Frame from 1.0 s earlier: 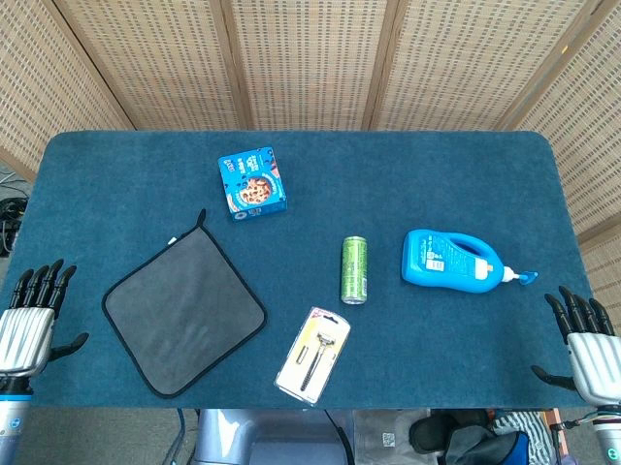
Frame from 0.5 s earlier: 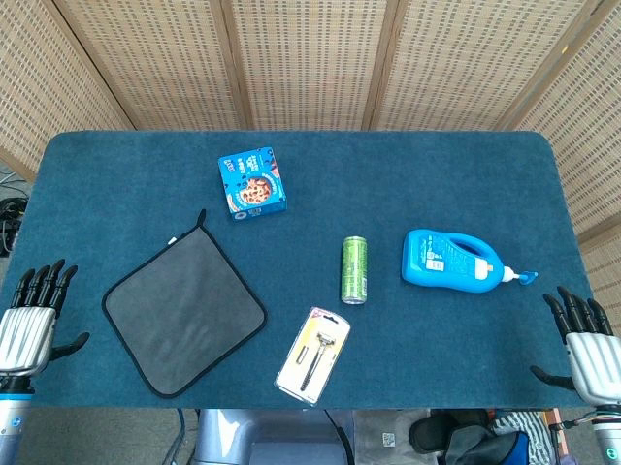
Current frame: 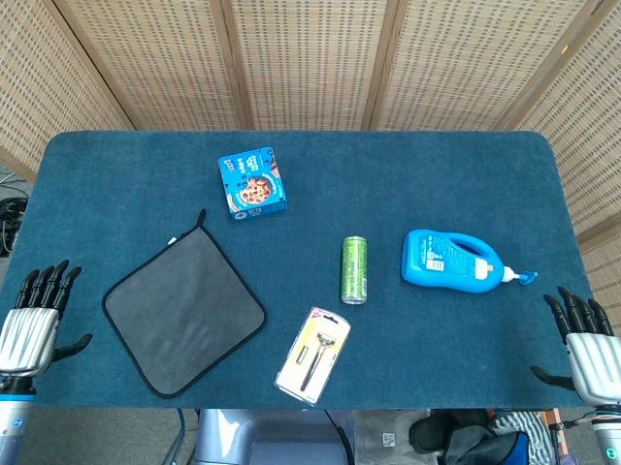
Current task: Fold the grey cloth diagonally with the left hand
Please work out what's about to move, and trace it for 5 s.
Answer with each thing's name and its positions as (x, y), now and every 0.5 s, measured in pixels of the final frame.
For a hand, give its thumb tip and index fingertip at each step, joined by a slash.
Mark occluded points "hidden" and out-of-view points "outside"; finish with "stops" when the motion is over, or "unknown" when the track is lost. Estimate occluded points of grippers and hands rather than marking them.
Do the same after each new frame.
left robot hand: (91, 336)/(80, 268) (101, 339)/(92, 272) (120, 357)/(124, 303) (141, 378)/(152, 333) (145, 396)/(160, 352) (151, 403)/(168, 359) (158, 400)/(175, 358) (165, 397)/(181, 358) (167, 396)/(183, 357) (169, 391)/(184, 358) (171, 383)/(178, 369)
right robot hand: (532, 367)/(544, 295) (535, 367)/(549, 295) (534, 367)/(549, 295) (535, 365)/(551, 294) (537, 364)/(554, 293) (539, 364)/(557, 292) stops

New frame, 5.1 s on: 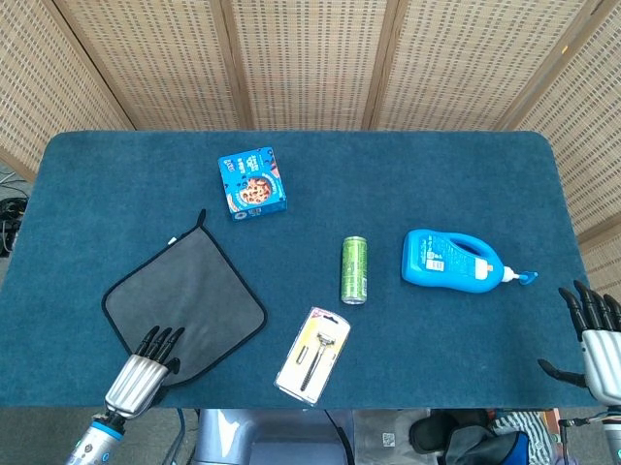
grey cloth with green underside: (184, 307) (184, 304) (184, 299) (185, 293) (186, 287) (186, 283) (186, 277) stops
left robot hand: (172, 382)/(177, 372) (168, 373)/(169, 368) (170, 346)/(172, 340) (171, 307)/(175, 298) (180, 279)/(183, 268) (183, 264)/(186, 256) (193, 241)/(196, 232) (196, 241)/(201, 231) (197, 240)/(210, 201) (186, 241)/(196, 198) (151, 296)/(150, 234)

